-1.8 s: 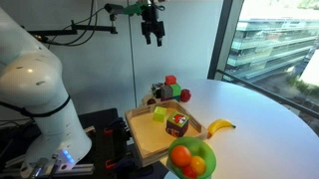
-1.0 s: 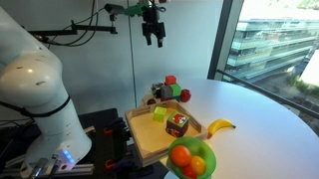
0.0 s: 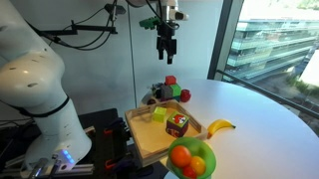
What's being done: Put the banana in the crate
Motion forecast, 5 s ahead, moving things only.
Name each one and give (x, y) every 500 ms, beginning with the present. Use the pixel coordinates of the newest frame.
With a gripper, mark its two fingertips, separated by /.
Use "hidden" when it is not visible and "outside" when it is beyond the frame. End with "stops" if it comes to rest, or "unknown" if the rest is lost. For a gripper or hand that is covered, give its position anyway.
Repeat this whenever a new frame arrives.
gripper: (169, 64)/(161, 60) (174, 77)/(168, 72) (185, 86)/(180, 80) (196, 95)/(190, 87) (210, 105)/(203, 95) (213, 106)/(207, 96) (212, 108)/(206, 99) (218, 112)/(211, 102) (221, 119)/(213, 108) (223, 126)/(214, 116) (224, 130)/(213, 119)

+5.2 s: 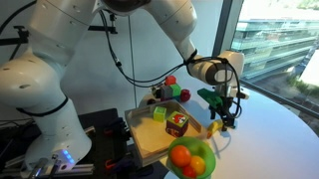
yellow banana: (220, 126) (221, 129) (224, 122) (220, 114) (211, 107) (201, 103) (192, 103) (183, 104) (174, 104) (166, 106) (164, 120)
gripper: (224, 131)/(213, 120) (221, 132)/(215, 125) (224, 125)/(220, 121) (226, 114)/(221, 110) (214, 106)/(210, 102) (201, 104)/(197, 100) (191, 104)/(188, 100) (183, 106)/(180, 102) (175, 106)/(172, 103) (167, 108)/(164, 104) (162, 111)/(158, 107)

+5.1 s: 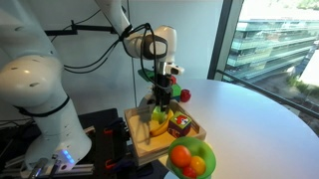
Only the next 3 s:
gripper: (162, 112)/(158, 106) (166, 110)/(160, 102) (167, 102)/(162, 94) (166, 95)/(159, 89) (167, 88)/(160, 82) (169, 72)/(161, 66) (170, 64)/(162, 58)

